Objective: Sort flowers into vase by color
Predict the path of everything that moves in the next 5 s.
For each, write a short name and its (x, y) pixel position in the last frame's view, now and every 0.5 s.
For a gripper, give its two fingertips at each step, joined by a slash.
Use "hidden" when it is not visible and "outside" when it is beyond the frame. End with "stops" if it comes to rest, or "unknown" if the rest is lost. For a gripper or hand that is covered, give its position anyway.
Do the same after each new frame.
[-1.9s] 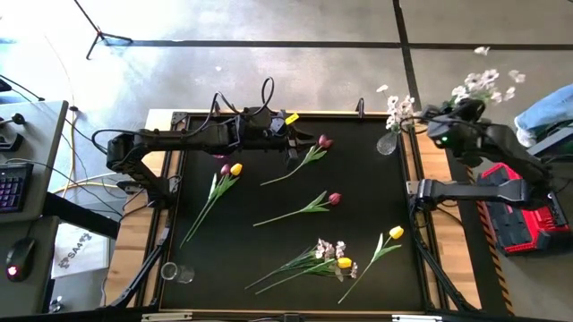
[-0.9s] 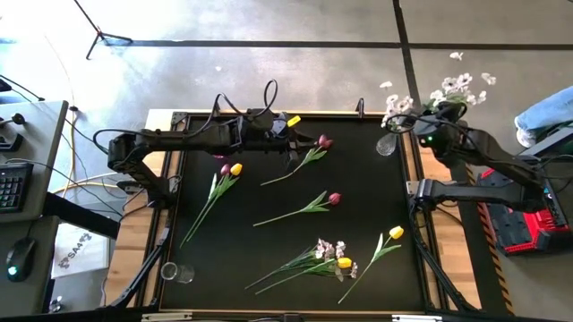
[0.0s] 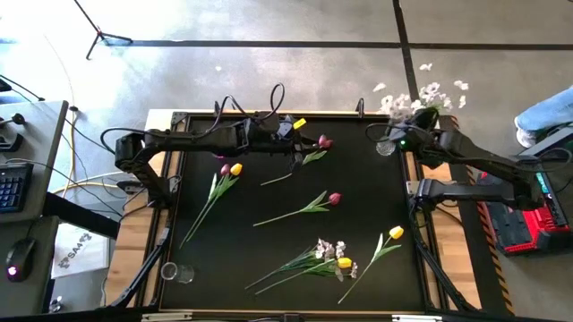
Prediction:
white blossom sprig: (427, 109) (416, 115) (421, 108) (424, 109) (426, 111) (427, 114) stops
left gripper: (321, 142)/(319, 149) (321, 143)/(319, 150) (321, 145)/(319, 152) (321, 148)/(319, 157) (320, 149)/(318, 157) (320, 149)/(318, 157) (320, 148)/(318, 157) (320, 147)/(318, 155) (309, 150)/(307, 158) (293, 174)/(291, 184) (290, 211)/(285, 221)
right gripper: (417, 115)/(421, 118) (406, 119)/(409, 122) (410, 114)/(413, 116) (410, 116)/(413, 119) (404, 123)/(408, 127) (401, 125)/(405, 132) (411, 114)/(412, 130) (430, 97)/(423, 123) (403, 94)/(395, 108) (380, 94)/(374, 105) (368, 106)/(363, 117)

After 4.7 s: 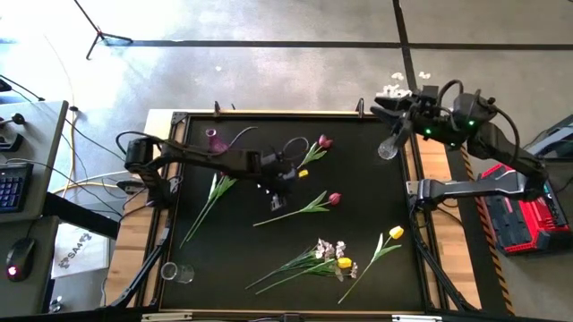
pale pink blossom sprig: (307, 263) (307, 263) (307, 263) (308, 262) (309, 260) (308, 257) (307, 250) (315, 235) (323, 224) (329, 196) (334, 157)
yellow tulip: (306, 273) (306, 273) (306, 273) (307, 272) (307, 271) (307, 269) (307, 263) (317, 253) (324, 248) stops
left gripper: (289, 183)/(286, 193) (291, 229)/(285, 240) (291, 259)/(284, 270) (288, 264)/(284, 273) (286, 266)/(284, 270) (284, 261)/(283, 265) (283, 251)/(282, 255) (293, 238)/(292, 241) (304, 229)/(303, 233) (312, 202)/(311, 206) (319, 171)/(318, 174)
right gripper: (374, 98)/(370, 109) (363, 112)/(358, 121) (356, 127)/(351, 136) (357, 143)/(352, 150) (355, 157)/(350, 163) (350, 173)/(344, 180) (347, 185)/(341, 192) (353, 194)/(349, 204) (361, 192)/(358, 203) (372, 193)/(369, 203) (355, 184)/(353, 193)

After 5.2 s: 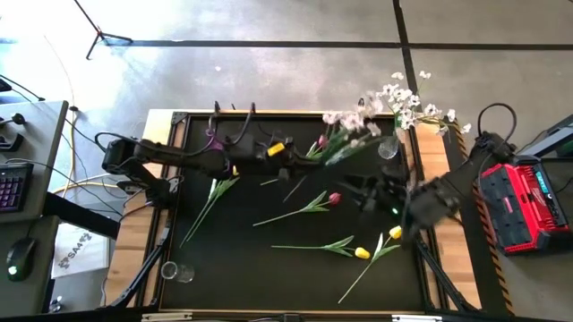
white blossom sprig: (426, 118) (426, 118) (426, 118) (426, 118) (426, 118) (426, 118) (426, 118) (429, 112) (430, 106) (429, 103) (425, 106)
white blossom sprig: (395, 109) (395, 109) (395, 109) (395, 109) (395, 109) (395, 109) (395, 109) (399, 105) (403, 102) (404, 101) (400, 104)
pale pink blossom sprig: (336, 143) (335, 137) (346, 139) (365, 144) (382, 140) (384, 131) (386, 127) (389, 125) (394, 123) (398, 121) (394, 120)
left gripper: (321, 161)/(321, 165) (318, 158)/(318, 162) (321, 159)/(320, 167) (322, 151)/(322, 161) (322, 147)/(322, 158) (321, 139)/(321, 150) (321, 136)/(321, 147) (321, 135)/(321, 146) (318, 134)/(319, 145) (315, 133)/(317, 145) (334, 132)/(334, 144)
right gripper: (341, 176)/(338, 184) (321, 157)/(319, 165) (329, 159)/(328, 163) (356, 159)/(356, 163) (380, 151)/(382, 155) (389, 137)/(392, 139) (393, 130)/(397, 132) (396, 129)/(399, 130) (399, 126)/(403, 128) (403, 123)/(407, 125) (403, 120)/(407, 122)

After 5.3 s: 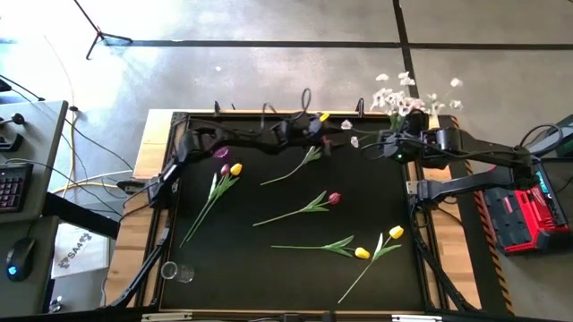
white blossom sprig: (422, 108) (423, 99) (418, 97) (421, 100) (424, 102) stops
pale pink blossom sprig: (389, 119) (400, 113) (407, 106) (404, 109) stops
left gripper: (348, 131)/(347, 144) (370, 133)/(370, 147) (365, 133)/(368, 148) (364, 134)/(366, 149) (362, 134)/(364, 148) (357, 129)/(359, 143) (338, 131)/(338, 143) (326, 155)/(315, 163) (318, 153)/(305, 157) (308, 164)/(296, 160) (304, 167)/(298, 163)
right gripper: (403, 118)/(406, 120) (413, 112)/(416, 114) (414, 104)/(417, 106) (406, 107)/(410, 109) (399, 108)/(405, 112) (399, 106)/(410, 113) (398, 113)/(403, 126) (378, 141)/(380, 151) (352, 160)/(346, 165) stops

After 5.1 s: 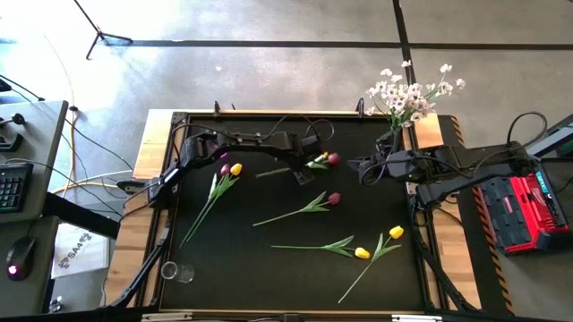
dark red tulip: (301, 165) (303, 169) (310, 149) (285, 109) (232, 95) (215, 94) (202, 95) (206, 102) (209, 109) (211, 112) (212, 115)
left gripper: (304, 167)/(299, 164) (304, 167)/(300, 165) (312, 146)/(309, 143) (286, 108)/(283, 105) (235, 95)/(232, 93) (216, 94)/(212, 92) (202, 95)/(198, 94) (207, 102)/(203, 101) (213, 110)/(209, 109) (221, 118)/(212, 114) (229, 125)/(216, 119)

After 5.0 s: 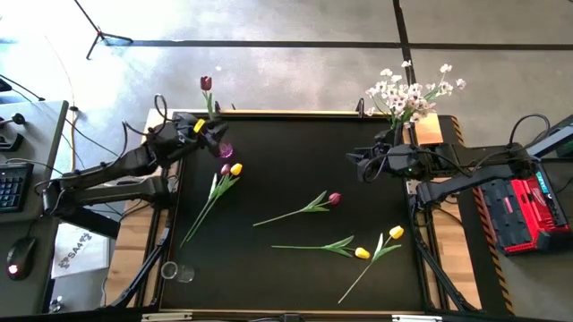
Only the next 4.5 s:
mauve tulip: (209, 202) (209, 202) (209, 202) (212, 204) (218, 206) (222, 208) (222, 209) (223, 209) (228, 205) (234, 200)
yellow tulip: (216, 199) (216, 199) (216, 199) (219, 200) (225, 203) (230, 205) (231, 206) (232, 207) stops
left gripper: (229, 125)/(216, 119) (232, 164)/(222, 155) (229, 183)/(220, 177) (231, 189)/(220, 184) (236, 191)/(225, 187) (240, 193)/(230, 190) (240, 193)/(231, 190) (240, 192)/(233, 189) (242, 186)/(239, 183) (247, 177)/(244, 174)
right gripper: (351, 150)/(346, 156) (351, 152)/(345, 158) (345, 157)/(339, 164) (342, 159)/(335, 165) (341, 157)/(335, 164) stops

